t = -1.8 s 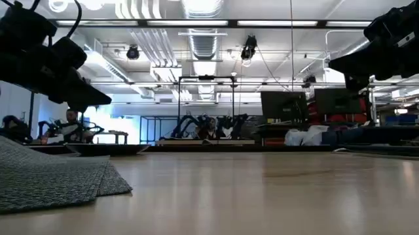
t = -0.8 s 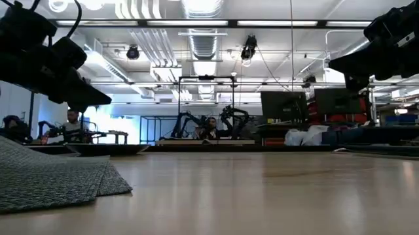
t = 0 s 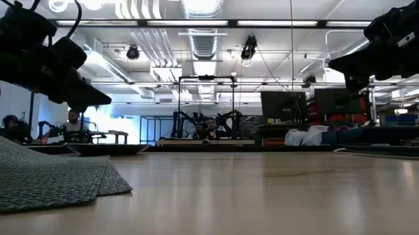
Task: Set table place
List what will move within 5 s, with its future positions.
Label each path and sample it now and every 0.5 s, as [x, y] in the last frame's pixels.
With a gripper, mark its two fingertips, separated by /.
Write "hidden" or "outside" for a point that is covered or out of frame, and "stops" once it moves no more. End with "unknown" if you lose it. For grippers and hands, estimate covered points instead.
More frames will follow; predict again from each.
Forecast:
gray woven placemat: [47, 178] [47, 178] [47, 178] [47, 178] [47, 178] [46, 178] [46, 179] [66, 129] [68, 110] [70, 107] [70, 107]
left gripper: [111, 99]/[109, 102] [114, 88]/[112, 92] [120, 46]/[118, 50] [71, 58]/[76, 58] [23, 78]/[67, 103] [38, 143]/[70, 152] [52, 208]/[73, 201] [117, 61]/[129, 61] [132, 25]/[142, 24] [138, 17]/[148, 17] [136, 15]/[146, 14]
right gripper: [329, 63]/[330, 66] [329, 63]/[330, 66] [329, 63]/[330, 66] [329, 63]/[330, 66] [329, 63]/[330, 66] [329, 63]/[330, 66] [329, 63]/[330, 66] [329, 63]/[330, 66] [329, 61]/[331, 65] [330, 49]/[332, 52] [309, 15]/[311, 18]

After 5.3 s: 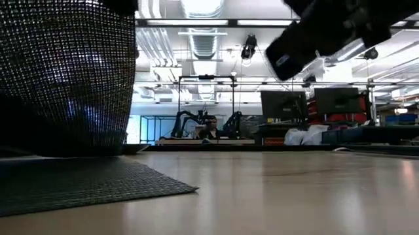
gray woven placemat: [65, 109] [63, 109] [91, 123] [139, 147] [160, 175] [167, 174] [178, 173] [207, 173] [210, 177] [210, 179] [208, 183]
left gripper: [122, 15]/[132, 14] [113, 16]/[122, 16] outside outside outside outside outside [52, 157]/[61, 155] [62, 121]/[70, 118] [53, 165]/[70, 161] [16, 142]/[43, 142]
right gripper: [283, 1]/[286, 3] [145, 136]/[141, 129] [211, 177]/[204, 171] [330, 169]/[323, 167] [348, 151]/[342, 149] [300, 158]/[295, 156] [275, 163]/[268, 161] [326, 157]/[315, 154] [339, 127]/[330, 126] [346, 159]/[334, 154] [330, 134]/[321, 131]

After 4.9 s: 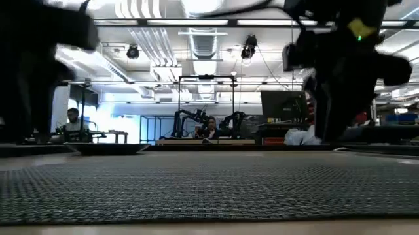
red cloth napkin: hidden hidden hidden [21, 94] [57, 92] [108, 104] [120, 109] [131, 96] [145, 80] [178, 85] [211, 83]
left gripper: [16, 142]/[43, 142] outside outside outside outside [136, 2]/[140, 1] [136, 2]/[140, 2] outside outside outside outside
right gripper: [328, 141]/[319, 137] [338, 132]/[329, 131] [330, 136]/[322, 134] [281, 87]/[277, 91] [211, 20]/[213, 39] [166, 54]/[178, 73] [150, 67]/[170, 93] [169, 47]/[183, 64] [196, 20]/[200, 25] outside outside

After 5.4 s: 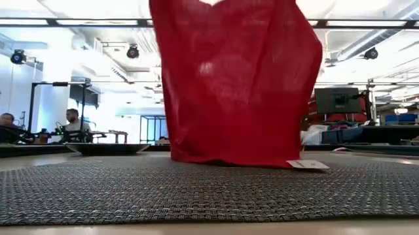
red cloth napkin: [237, 82] [236, 140] [239, 140] [239, 140] [237, 133] [225, 96] [229, 79] [247, 72] [240, 67] [231, 69] [230, 77]
left gripper: outside [83, 53]/[95, 57] [105, 74]/[122, 78] [121, 119]/[135, 117] [129, 138]/[137, 132] [123, 51]/[128, 49] outside outside outside outside outside
right gripper: outside [309, 89]/[304, 85] [310, 108]/[305, 103] [307, 104]/[302, 100] [305, 94]/[300, 89] [303, 36]/[299, 33] outside outside outside outside outside

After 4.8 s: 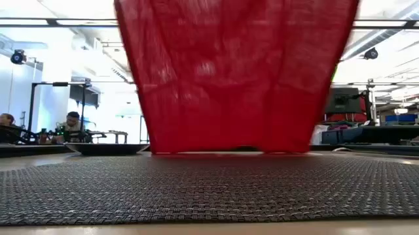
red cloth napkin: [232, 73] [225, 83] [218, 93] [214, 104] [221, 118] [226, 130] [225, 136] [227, 147] [234, 154] [236, 156] [233, 157]
left gripper: outside outside outside outside outside [109, 95]/[113, 93] [124, 99]/[128, 97] [125, 113]/[128, 107] [118, 121]/[123, 112] [105, 134]/[114, 130] [93, 144]/[102, 142]
right gripper: outside outside outside outside outside [325, 86]/[321, 83] [309, 115]/[305, 112] [307, 132]/[300, 128] [317, 131]/[305, 127] [333, 120]/[320, 121] [338, 128]/[327, 129]

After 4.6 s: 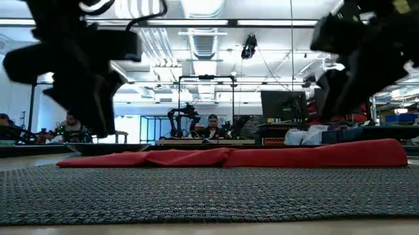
gray woven placemat: [208, 183] [208, 185] [207, 186] [207, 188] [207, 189] [205, 187] [199, 182] [198, 180] [198, 180] [195, 179] [194, 178]
red cloth napkin: [237, 157] [232, 158] [227, 158] [223, 159] [219, 159] [218, 159] [208, 158] [195, 158] [187, 158] [182, 158] [177, 158]
left gripper: [102, 137]/[112, 134] [91, 146]/[100, 144] [79, 155]/[88, 153] [64, 152]/[78, 151] [47, 145]/[67, 146] [61, 167]/[79, 163] [68, 171]/[80, 166] [43, 161]/[52, 158] [29, 157]/[39, 154] [35, 159]/[44, 155] [36, 159]/[46, 155]
right gripper: [336, 117]/[323, 120] [339, 131]/[328, 131] [342, 144]/[333, 141] [366, 145]/[347, 141] [395, 144]/[364, 138] [378, 162]/[352, 153] [366, 163]/[354, 160] [383, 155]/[374, 153] [373, 149]/[363, 146] [352, 157]/[339, 150] [347, 164]/[335, 159]

